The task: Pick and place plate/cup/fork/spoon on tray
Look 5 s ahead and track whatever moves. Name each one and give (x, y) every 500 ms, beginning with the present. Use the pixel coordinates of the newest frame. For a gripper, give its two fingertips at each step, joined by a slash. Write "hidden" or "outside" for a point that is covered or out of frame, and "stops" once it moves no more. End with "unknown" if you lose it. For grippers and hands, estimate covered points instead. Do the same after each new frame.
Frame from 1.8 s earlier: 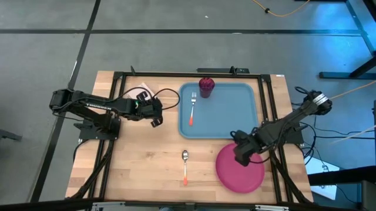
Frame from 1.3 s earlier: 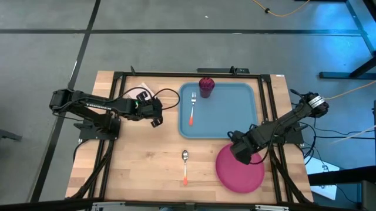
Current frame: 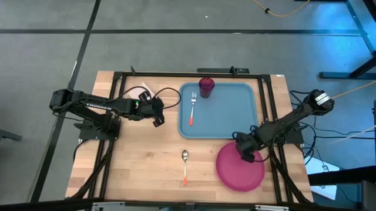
pink plate: (240, 166) (232, 161) (228, 112) (232, 111) stops
robot's right gripper: (246, 147)/(247, 144) (238, 137)/(238, 137) (241, 95)/(242, 94) (240, 94)/(240, 94) (244, 95)/(246, 92) (242, 95)/(244, 92) (258, 111)/(261, 108) (260, 112)/(261, 111) (257, 112)/(257, 112) stops

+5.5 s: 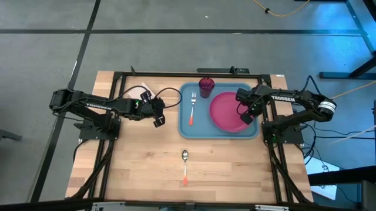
robot's right gripper: (255, 115)/(255, 115) (252, 118)/(252, 118) (256, 119)/(256, 119) (253, 117)/(253, 116) (226, 127)/(226, 127) (223, 130)/(223, 129) (231, 135)/(231, 134) (232, 125)/(232, 124) (238, 123)/(238, 123) stops

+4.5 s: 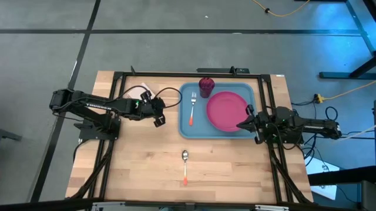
spoon with orange handle: (185, 168) (185, 168) (185, 168) (185, 168) (185, 168) (185, 168) (185, 168) (185, 168) (185, 165) (185, 160) (185, 152)
robot's left gripper: (162, 104)/(163, 107) (162, 104)/(163, 107) (172, 106)/(173, 109) (187, 124)/(187, 127) (188, 142)/(189, 144) (207, 151)/(209, 154) (197, 161)/(199, 162) (185, 163)/(187, 163) (184, 162)/(187, 162) (183, 164)/(184, 164) (197, 148)/(197, 148)

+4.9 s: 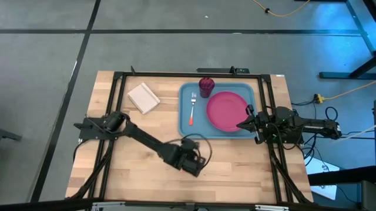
spoon with orange handle: (185, 156) (186, 137) (187, 118) (187, 111) stops
robot's left gripper: (192, 154)/(192, 154) (195, 118)/(195, 118) (187, 111)/(187, 111) (189, 108)/(189, 108) (187, 107)/(189, 107) (201, 105)/(203, 107) (187, 116)/(188, 119) (169, 125)/(168, 127) (156, 125)/(156, 128) (155, 120)/(155, 122) (155, 120)/(155, 122)

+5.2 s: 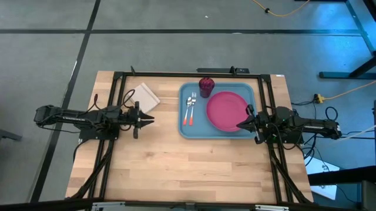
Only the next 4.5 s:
robot's left gripper: (155, 119)/(155, 121) (148, 111)/(148, 114) stops

